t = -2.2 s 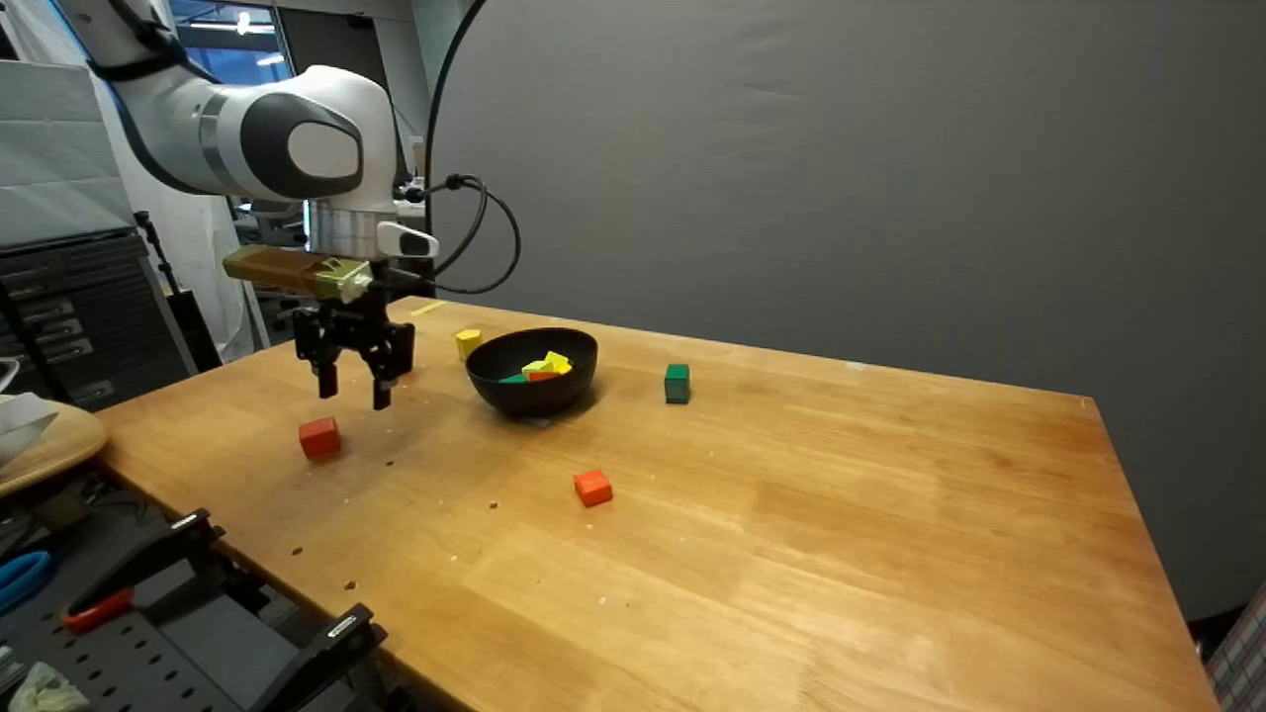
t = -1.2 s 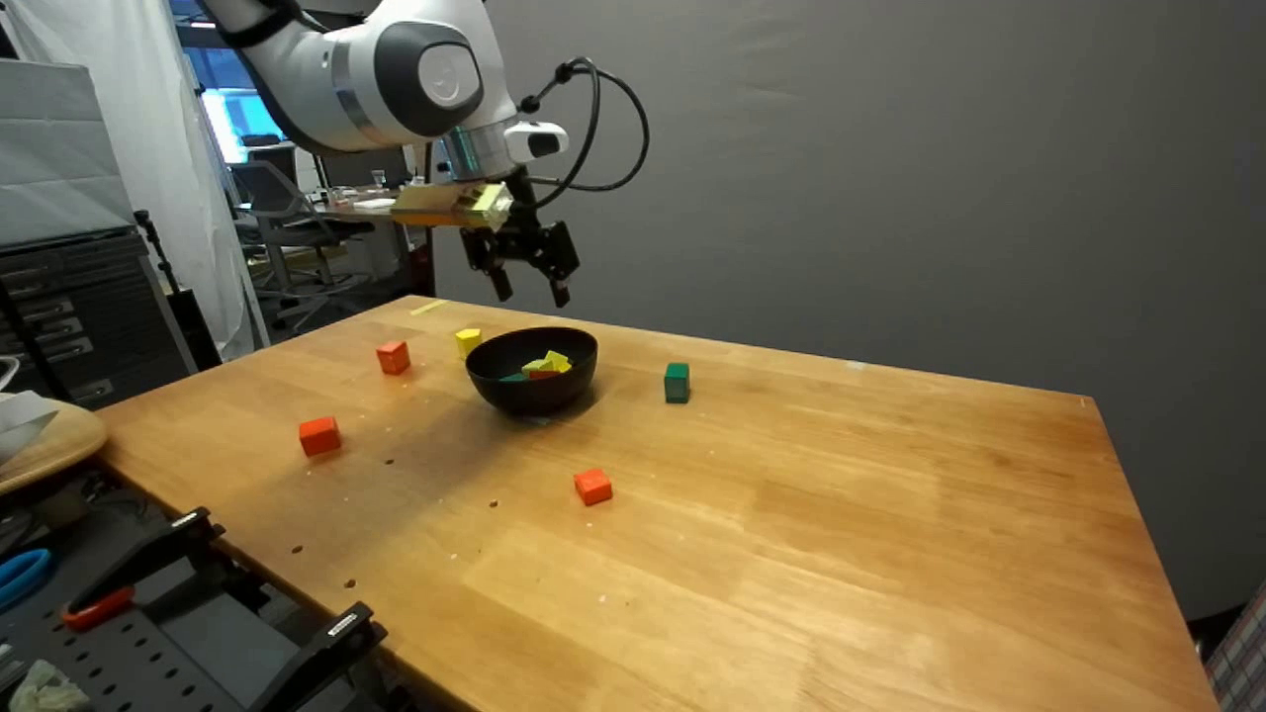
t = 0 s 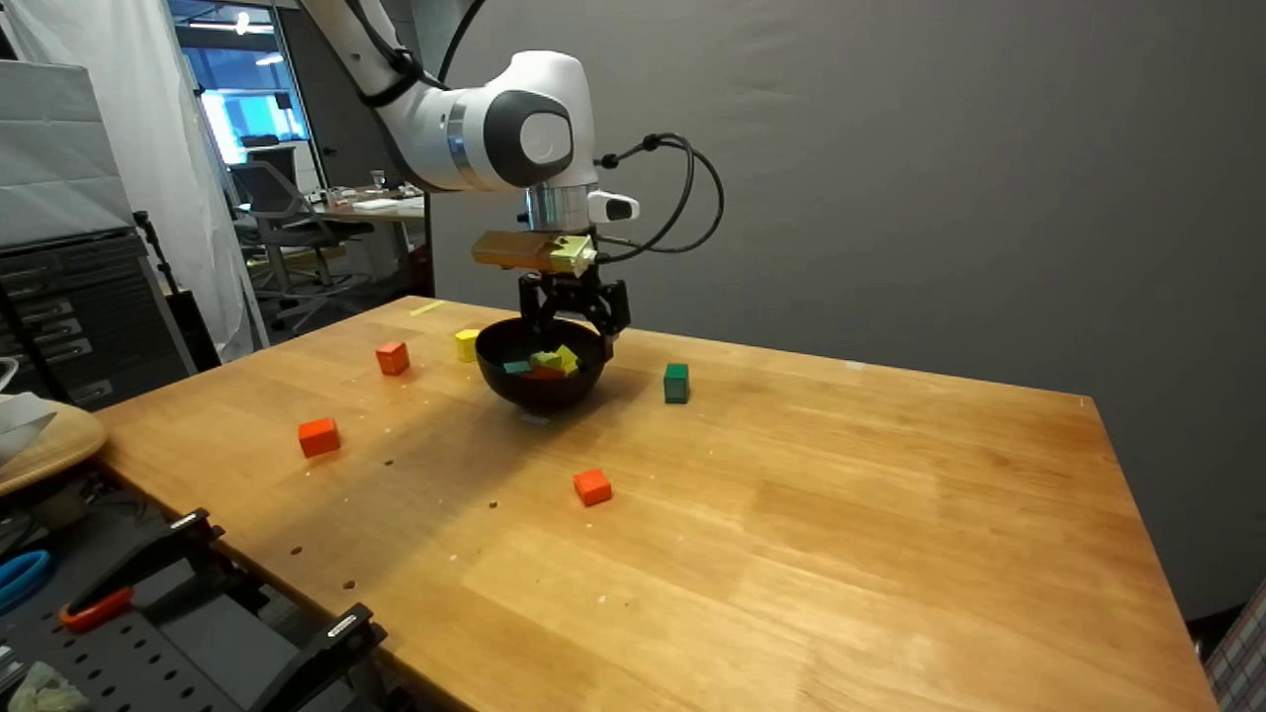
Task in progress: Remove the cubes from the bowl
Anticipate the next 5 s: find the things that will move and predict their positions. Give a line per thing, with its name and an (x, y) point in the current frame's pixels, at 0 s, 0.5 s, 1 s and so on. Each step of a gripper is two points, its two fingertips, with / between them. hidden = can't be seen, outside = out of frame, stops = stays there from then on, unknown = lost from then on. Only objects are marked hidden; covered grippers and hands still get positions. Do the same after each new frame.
bright yellow block: (566, 356) (552, 357) stops
gripper: (607, 360)/(553, 352) (596, 363)/(544, 358) (592, 345)/(538, 345) (593, 332)/(537, 335) (582, 324)/(526, 330) (565, 347)/(511, 348) (556, 381)/(503, 377) (548, 388)/(501, 383) (548, 376)/(506, 372) (562, 349)/(517, 346) (565, 355)/(519, 351)

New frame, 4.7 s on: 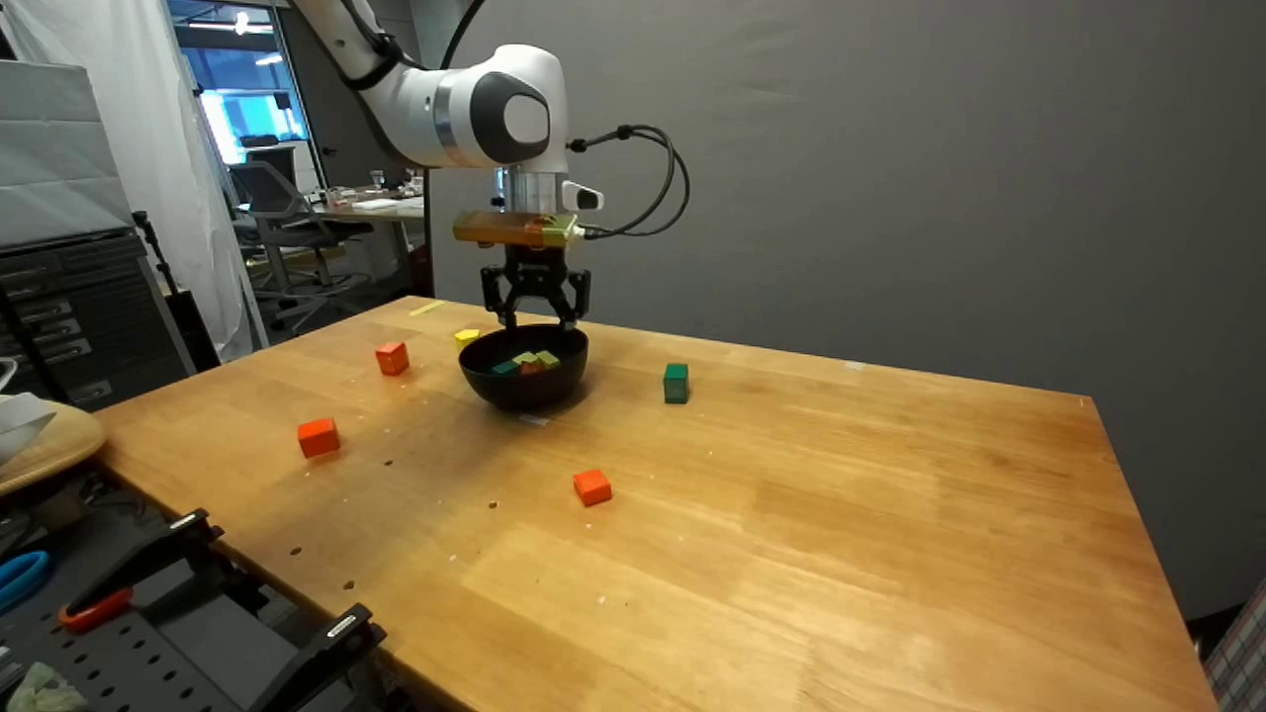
pale yellow cube: (524, 360) (528, 360) (528, 360) (528, 360) (527, 360) (529, 360) (531, 361) (534, 362) (536, 362) hidden (544, 344)
gripper: (565, 347)/(517, 344) (563, 367)/(524, 363) (559, 370)/(519, 364) (556, 371)/(518, 365) (553, 374)/(513, 368) (541, 375)/(523, 372) (537, 366)/(534, 366) (552, 369)/(518, 363) (567, 367)/(510, 357) (570, 370)/(514, 359) (561, 375)/(516, 366)

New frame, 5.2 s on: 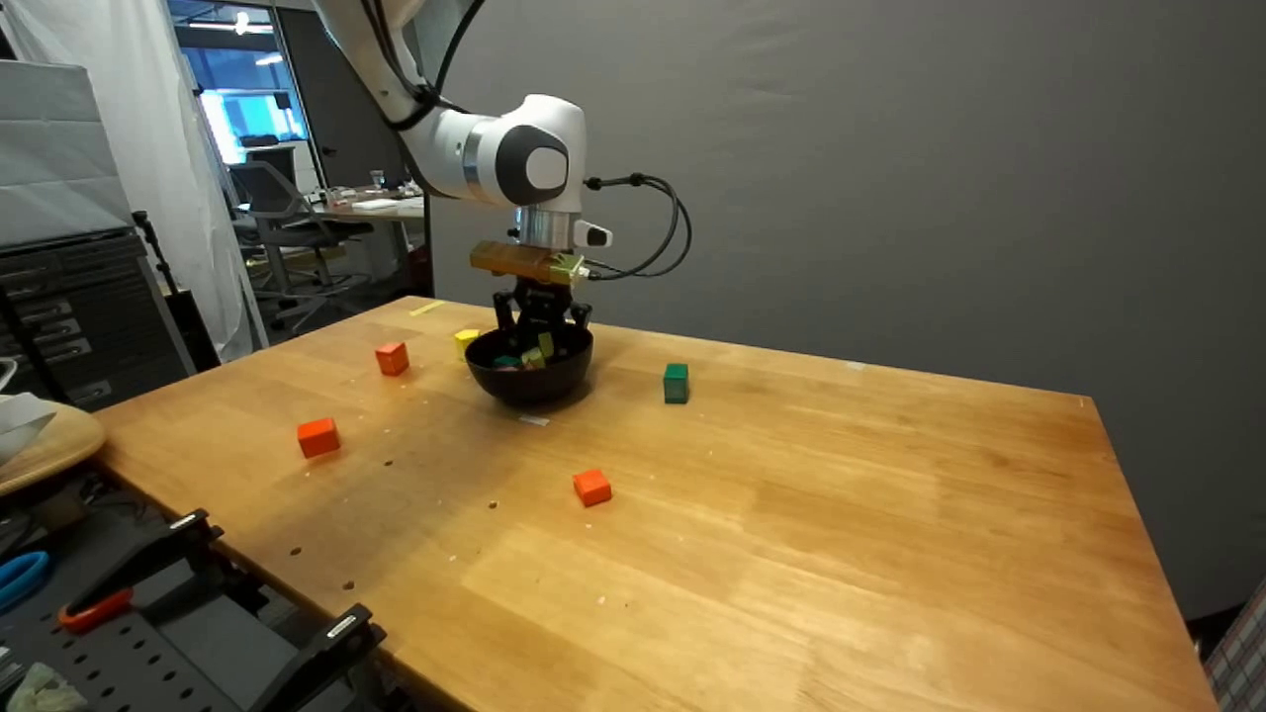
pale yellow cube: (544, 344) (551, 320) (515, 359) (476, 403) (477, 443) stops
gripper: (557, 370)/(525, 364) (571, 319)/(550, 316) (546, 320)/(523, 314) (479, 405)/(456, 392) (501, 430)/(468, 412) (551, 373)/(489, 352) (545, 348)/(493, 327) (540, 356)/(492, 335) (542, 357)/(501, 339) (560, 379)/(526, 359) (550, 385)/(529, 370)

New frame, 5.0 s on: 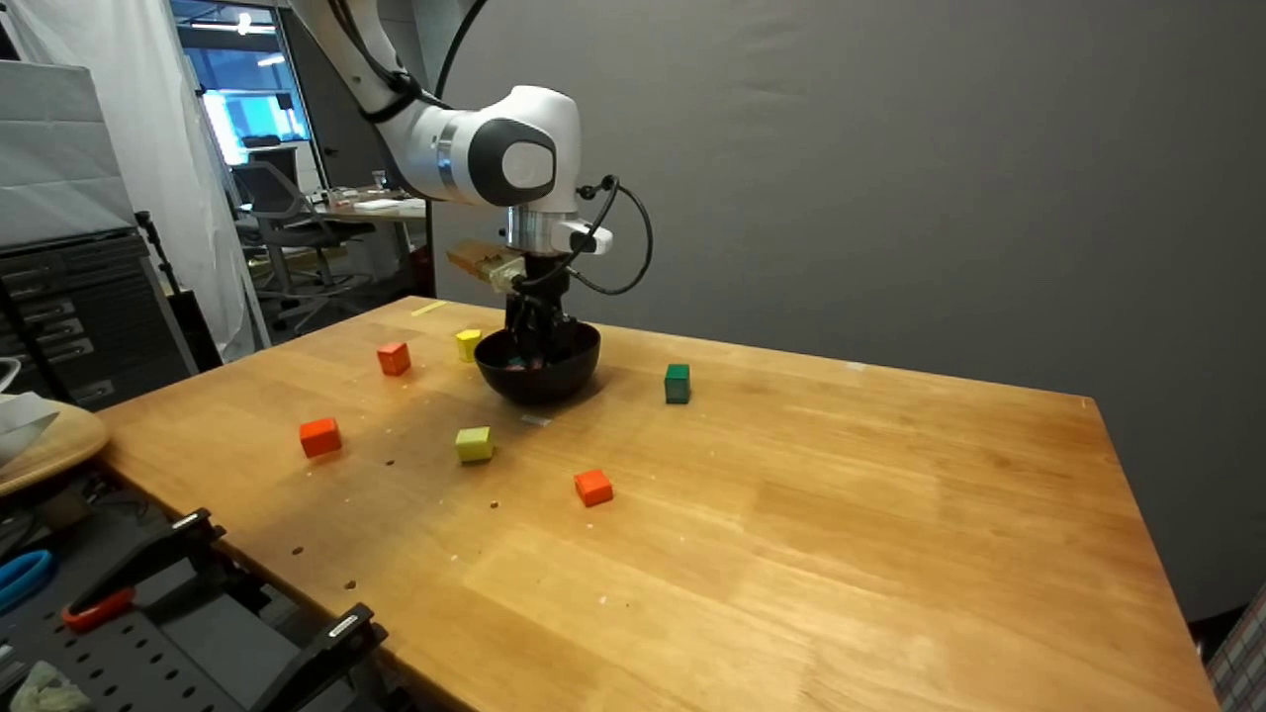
red wedge block: (538, 366) (540, 362) (554, 326) (534, 385) (548, 461) (550, 471) stops
gripper: (550, 385)/(529, 370) (550, 382)/(533, 370) (561, 328)/(541, 315) (537, 392)/(519, 374) (539, 443)/(512, 417) (578, 344)/(532, 322) (552, 305)/(502, 289) (556, 345)/(505, 327) (555, 367)/(509, 351) (555, 371)/(523, 361) (553, 371)/(528, 367)

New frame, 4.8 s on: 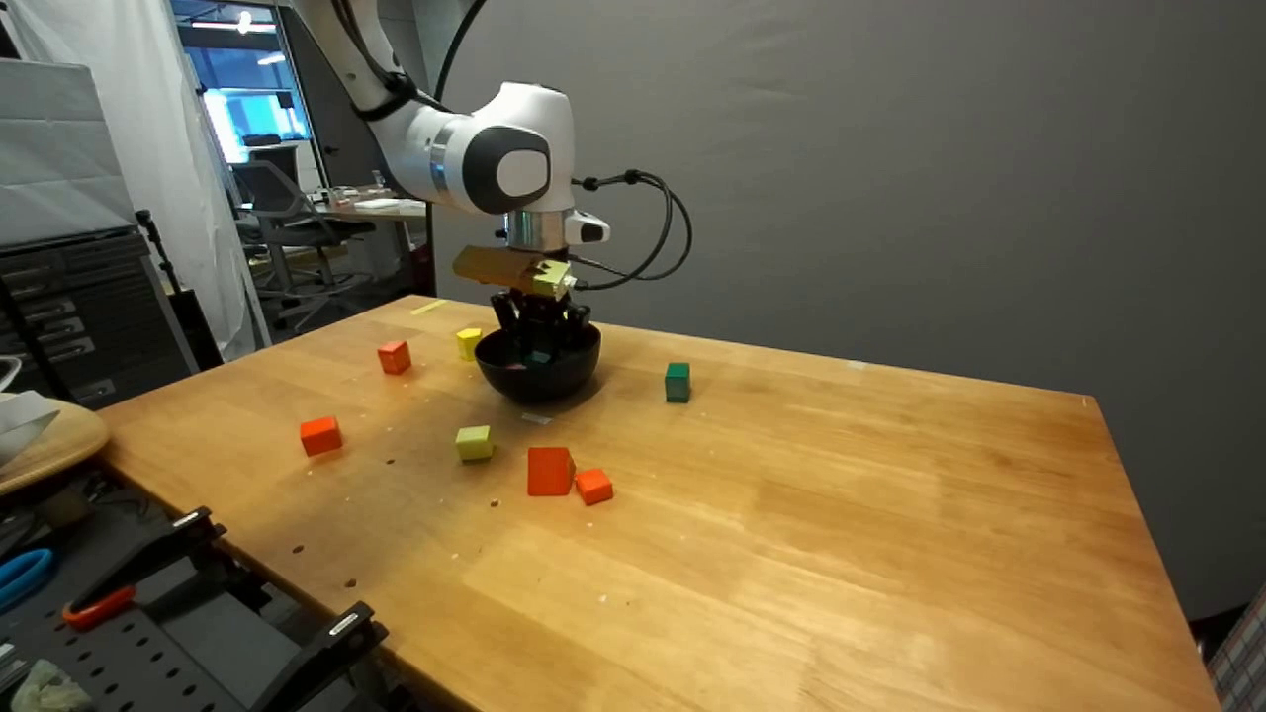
green cube: (538, 356) (531, 325) (505, 300) (430, 333) (386, 394) (380, 427) stops
gripper: (553, 371)/(529, 365) (552, 357)/(527, 355) (523, 288)/(495, 289) (442, 328)/(411, 330) (403, 382)/(370, 385) (442, 347)/(381, 355) (528, 289)/(463, 296) (559, 322)/(503, 319) (577, 366)/(527, 359) (570, 383)/(531, 376) (567, 369)/(549, 367)

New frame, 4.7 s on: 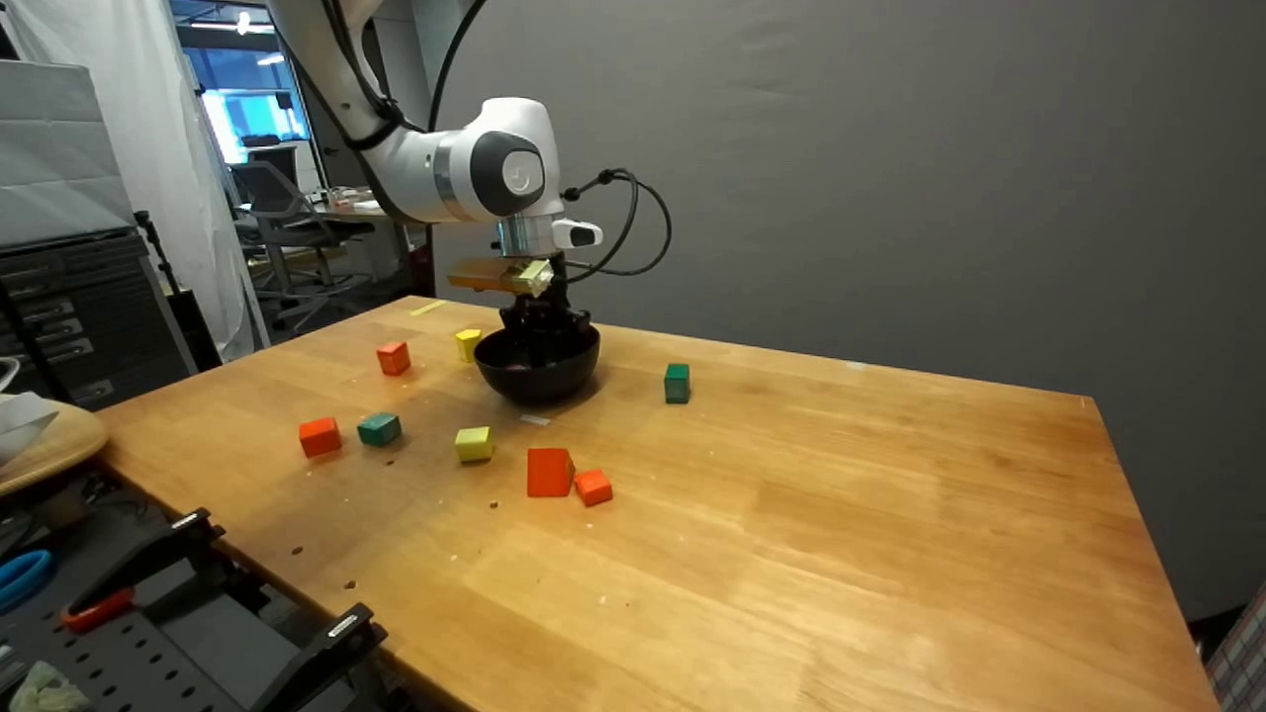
small yellow block: hidden (578, 314) (587, 339) (601, 375) (615, 411) stops
gripper: (566, 380)/(540, 376) (579, 340)/(560, 338) (620, 336)/(600, 331) (618, 404)/(597, 391) (629, 330)/(577, 316) (585, 261)/(531, 264) (582, 307)/(529, 314) (587, 304)/(537, 311) (570, 320)/(535, 325) (570, 326)/(553, 328) (576, 327)/(559, 330)

